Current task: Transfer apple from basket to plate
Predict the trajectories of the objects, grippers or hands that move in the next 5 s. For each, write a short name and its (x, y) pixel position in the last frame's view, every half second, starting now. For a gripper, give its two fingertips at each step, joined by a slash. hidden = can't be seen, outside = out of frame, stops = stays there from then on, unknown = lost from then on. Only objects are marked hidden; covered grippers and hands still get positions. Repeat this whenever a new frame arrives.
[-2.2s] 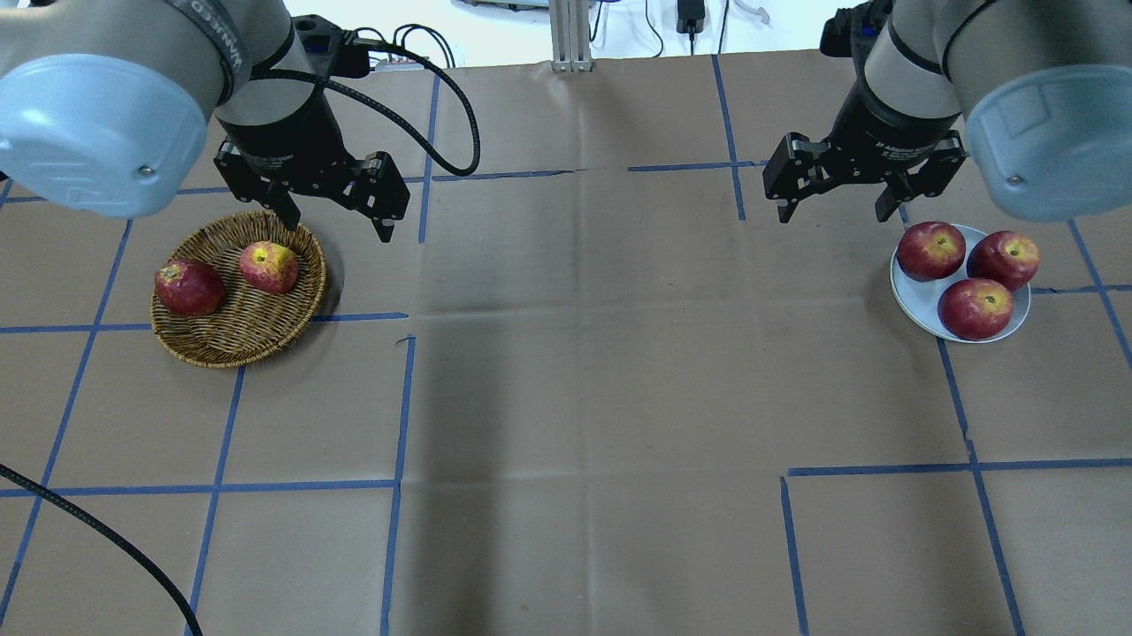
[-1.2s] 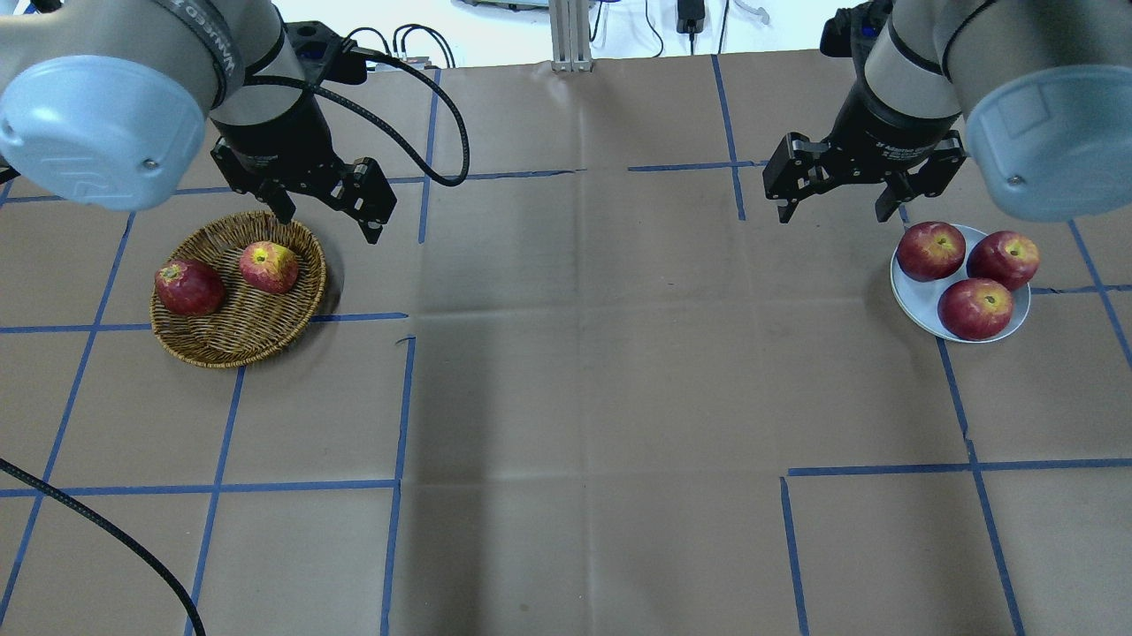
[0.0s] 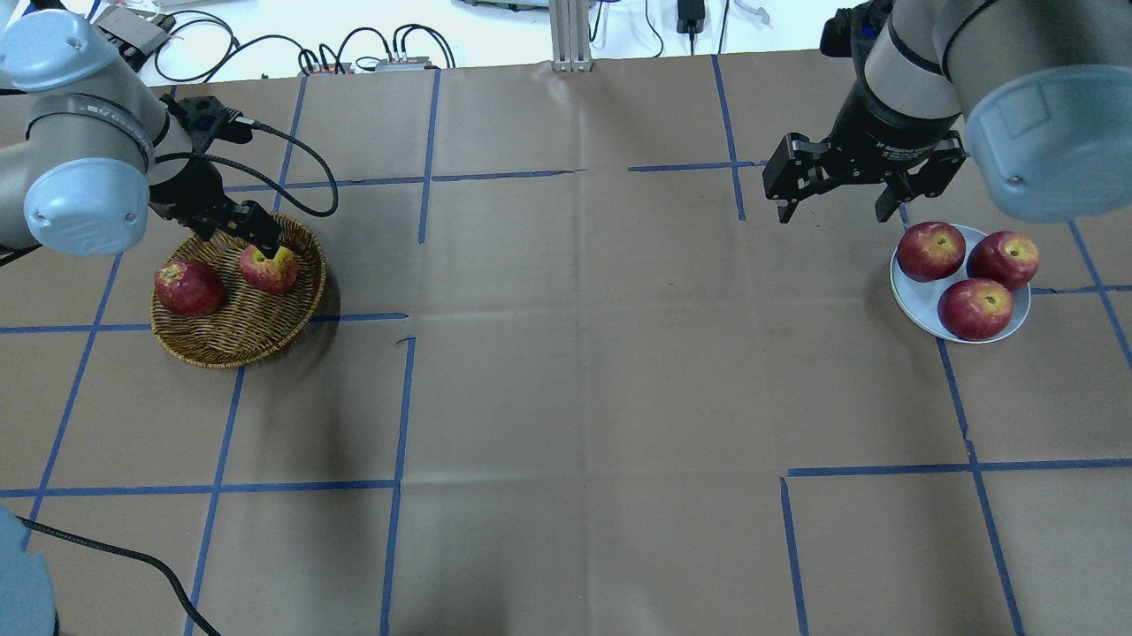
red-yellow apple: (269, 267) (269, 267) (277, 252) (287, 235) (371, 222) (496, 260) (560, 289) (569, 290) stops
robot's left gripper: (211, 233)/(271, 249) (234, 254)/(285, 270) (250, 269)/(291, 281) (255, 248)/(284, 255) (354, 227)/(388, 232) (487, 264)/(521, 269) (544, 292)/(577, 298) (544, 290)/(594, 298) (499, 256)/(566, 265) (312, 220)/(394, 228) (225, 229)/(315, 233)

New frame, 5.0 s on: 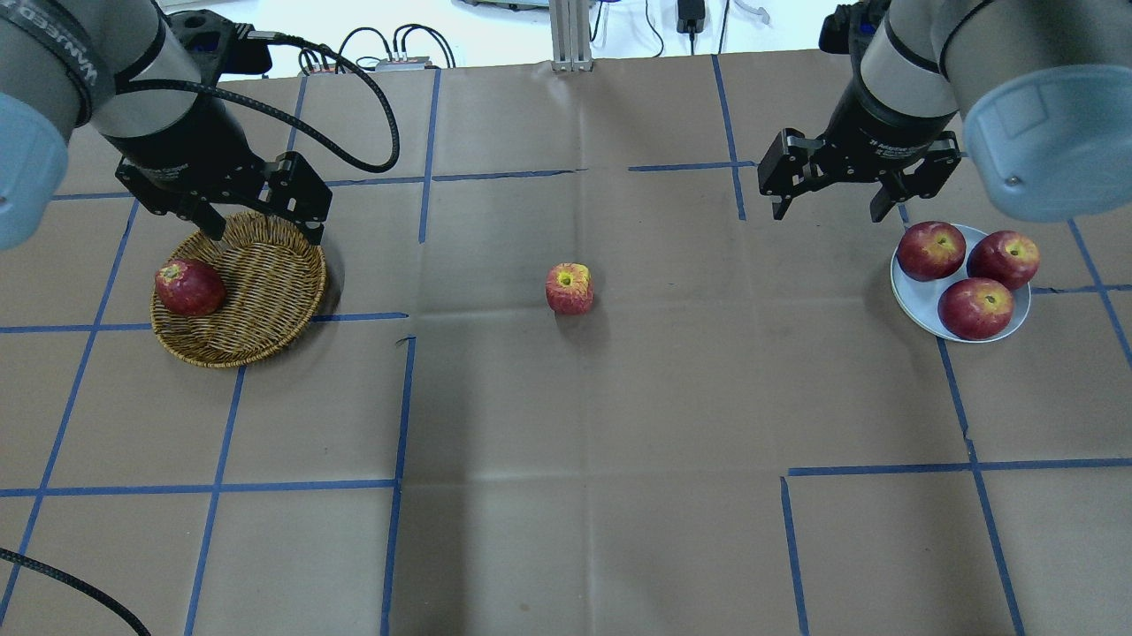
red-yellow apple: (570, 290) (570, 290) (570, 290) (570, 290) (570, 290) (575, 268) (705, 233) (881, 194) (1010, 204) (1019, 247) (1004, 260)
robot's left gripper: (225, 229)/(315, 233) (216, 224)/(307, 228) (215, 234)/(306, 239) (200, 231)/(294, 235) (177, 220)/(270, 220) (175, 215)/(270, 215) (203, 226)/(294, 229) stops
robot's right gripper: (778, 211)/(867, 214) (656, 220)/(737, 223) (571, 252)/(640, 256) (545, 274)/(606, 279) (548, 286)/(603, 291) (560, 273)/(594, 275) (632, 213)/(671, 215) (837, 179)/(881, 174) (996, 208)/(1036, 199) (987, 257)/(1022, 249) (977, 264)/(1013, 256)

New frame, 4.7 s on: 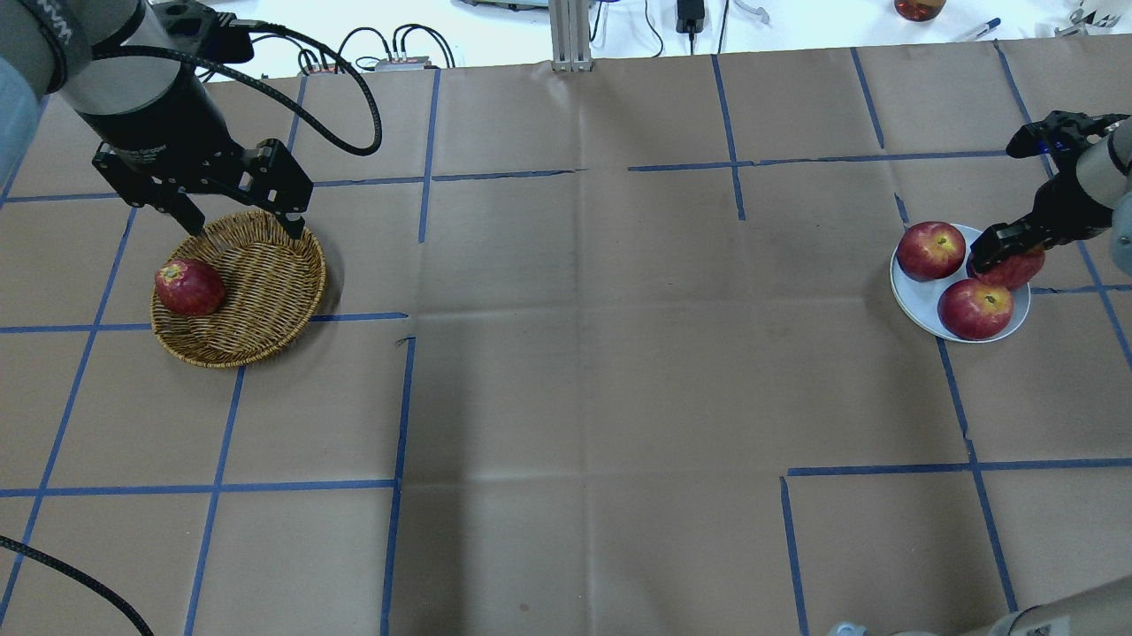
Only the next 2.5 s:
robot's right gripper: (980, 263)/(1015, 255) (974, 259)/(1022, 248) (978, 219)/(1043, 201) (939, 173)/(1017, 160) (848, 199)/(941, 199) (814, 214)/(910, 213)

